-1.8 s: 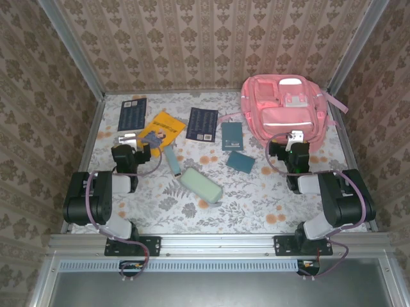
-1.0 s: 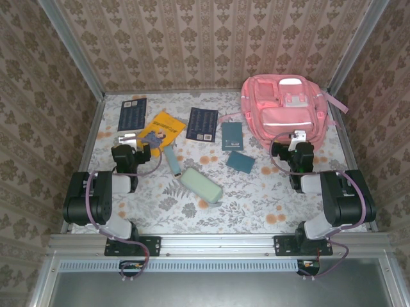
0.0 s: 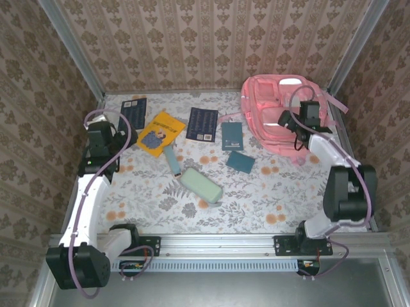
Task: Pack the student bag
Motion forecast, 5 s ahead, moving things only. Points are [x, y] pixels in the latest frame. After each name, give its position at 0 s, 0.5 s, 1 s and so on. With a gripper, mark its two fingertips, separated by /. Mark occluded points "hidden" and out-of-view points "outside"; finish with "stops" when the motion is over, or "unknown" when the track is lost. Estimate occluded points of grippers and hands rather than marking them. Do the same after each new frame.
pink backpack: [284, 113] [277, 123] [269, 134] [254, 143] [255, 142] [256, 141] [256, 140] [256, 140] [256, 139] [258, 139] [261, 139]
yellow book: [160, 133] [159, 133] [155, 133] [145, 132] stops
navy book with white spine edge: [133, 114] [132, 114] [130, 114] [121, 114] stops
navy book: [202, 125] [197, 123] [191, 121] [182, 118] stops
teal notebook: [232, 136] [222, 137] [211, 137] [198, 136] stops
small teal wallet: [240, 162] [228, 165] [212, 168] [187, 172] stops
green pencil case: [201, 186] [201, 186] [196, 188] [177, 196] stops
robot's left gripper: [106, 141]/[128, 130] [117, 143]/[139, 134] [122, 144]/[145, 136] [144, 146]/[167, 141] [196, 177]/[212, 173] [214, 170]/[217, 169] [211, 161]/[211, 161] [211, 161]/[211, 161] [211, 161]/[211, 161] [212, 162]/[212, 162] [216, 160]/[217, 160]
robot's right gripper: [286, 119]/[306, 128] [257, 134]/[276, 142] [205, 155]/[226, 157] [204, 149]/[226, 149] [256, 165]/[274, 167] [276, 179]/[287, 181] [279, 182]/[283, 184] [275, 180]/[278, 182] [276, 179]/[277, 179] [271, 179]/[271, 179] [246, 185]/[246, 185]

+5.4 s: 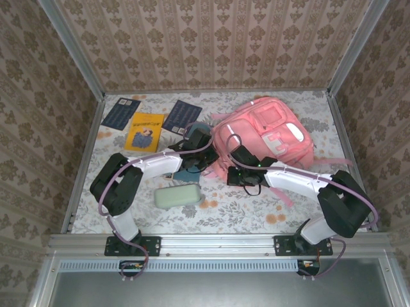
robot's left gripper: [216, 158]/[216, 158] [208, 159]/[218, 154] [217, 171]/[224, 172] [229, 174]/[235, 177] [228, 175]/[231, 177] [229, 175]/[229, 175] [228, 174]/[228, 174] [226, 173]/[226, 173] [211, 158]/[211, 158] [210, 152]/[210, 152] [220, 166]/[220, 166]
robot's right gripper: [231, 180]/[231, 180] [223, 174]/[232, 175] [247, 173]/[257, 176] [253, 175]/[263, 179] [254, 176]/[263, 180] [250, 178]/[259, 184] [243, 171]/[249, 178] [249, 174]/[249, 174] [266, 175]/[266, 175] [273, 173]/[273, 173] [284, 155]/[285, 156]

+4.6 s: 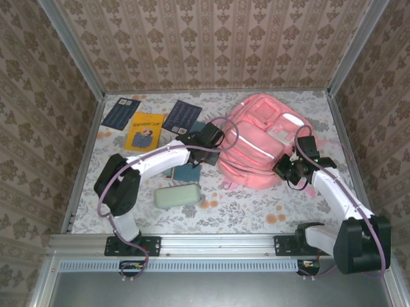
pink backpack: [266, 139] [255, 139] [254, 139] [254, 139] [258, 140] [263, 141] [264, 142] [259, 144] stops
robot's left gripper: [209, 154]/[209, 154] [223, 168]/[223, 168] [230, 174]/[230, 174] [231, 174]/[231, 174] [222, 166]/[222, 166] [215, 145]/[215, 145] [217, 144]/[217, 144] [217, 156]/[217, 156] [211, 157]/[215, 158] [201, 143]/[214, 146] [209, 149]/[220, 148]
robot's right gripper: [275, 171]/[275, 171] [282, 150]/[289, 155] [258, 174]/[265, 181] [244, 172]/[247, 176] [258, 174]/[258, 174] [265, 179]/[265, 179] [265, 180]/[265, 180] [264, 181]/[264, 181] [263, 179]/[264, 180] [263, 171]/[270, 179] [273, 152]/[285, 157]

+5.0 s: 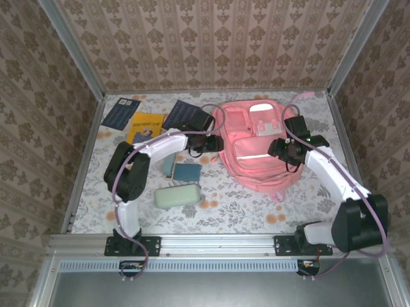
pink backpack: [257, 144] [263, 144] [267, 143] stops
yellow book: [145, 132] [145, 132] [145, 132] [145, 132] [145, 132] [146, 135] [146, 150] [145, 165] stops
small teal wallet: [187, 172] [187, 172] [187, 172] [187, 172] [187, 172] [187, 172] [188, 172] [190, 173] [190, 173] [192, 174] [201, 184]
slim light blue case: [170, 161] [170, 161] [170, 161] [170, 161] [170, 161] [170, 161] [171, 162] [172, 163] [172, 163] [174, 165] [178, 170]
robot's left gripper: [209, 149]/[220, 148] [219, 138]/[227, 137] [208, 135]/[220, 134] [151, 133]/[167, 126] [133, 137]/[145, 131] [136, 140]/[144, 136] [145, 161]/[154, 156] [138, 177]/[149, 170] [131, 188]/[140, 178] [132, 189]/[141, 179] [130, 182]/[139, 172]
robot's right gripper: [273, 152]/[286, 157] [264, 167]/[276, 171] [249, 164]/[261, 168] [222, 153]/[235, 154] [200, 152]/[213, 151] [189, 151]/[202, 150] [180, 155]/[193, 154] [158, 160]/[170, 159] [149, 151]/[160, 149] [157, 151]/[168, 148] [161, 164]/[172, 162]

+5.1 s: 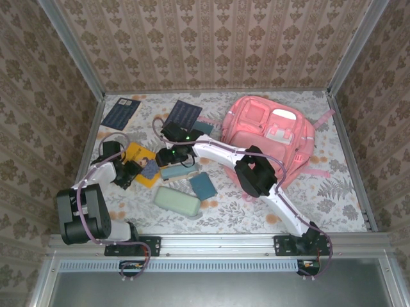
yellow book: [143, 164] [144, 164] [150, 158] [153, 154] [152, 153] [152, 152] [154, 142] [156, 131] [168, 115] [175, 112] [178, 116]
robot's left gripper: [130, 182]/[139, 172] [132, 182]/[140, 173] [137, 172]/[146, 164] [137, 169]/[146, 161] [142, 173]/[146, 169] [142, 172]/[146, 169] [142, 172]/[147, 167] [137, 158]/[147, 145] [157, 132]/[161, 119] [166, 116]/[166, 111] [169, 114]/[169, 112]
robot's right gripper: [160, 163]/[171, 160] [156, 157]/[166, 154] [161, 164]/[170, 162] [165, 158]/[175, 157] [162, 154]/[172, 153] [161, 153]/[169, 154] [158, 155]/[159, 156] [162, 137]/[164, 138] [176, 120]/[177, 121] [183, 121]/[184, 123] [193, 123]/[198, 127]

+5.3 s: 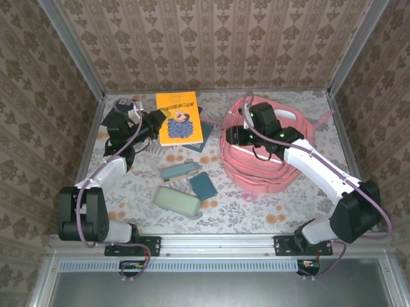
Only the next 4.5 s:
pink backpack: [267, 143] [267, 143] [261, 144] [254, 145] [248, 145] [251, 141] stops
yellow book: [179, 119] [181, 121] [187, 129] [192, 136] [197, 144] [224, 148] [235, 142] [236, 142] [244, 141] hidden
small teal wallet: [203, 186] [203, 186] [200, 186] [198, 187] stops
robot's left gripper: [170, 116]/[170, 114] [172, 118]/[172, 116] [173, 119]/[173, 117] [174, 122]/[174, 120] [188, 141]/[189, 139] [219, 147]/[220, 145] [236, 140]/[238, 138] [223, 134]/[224, 133] [245, 133]/[246, 131] [246, 142]/[254, 135]
robot's right gripper: [227, 135]/[236, 135] [247, 166]/[256, 158] [252, 167]/[255, 164] [243, 150]/[243, 150] [239, 126]/[239, 126] [238, 122]/[238, 122] [244, 120]/[244, 120] stops

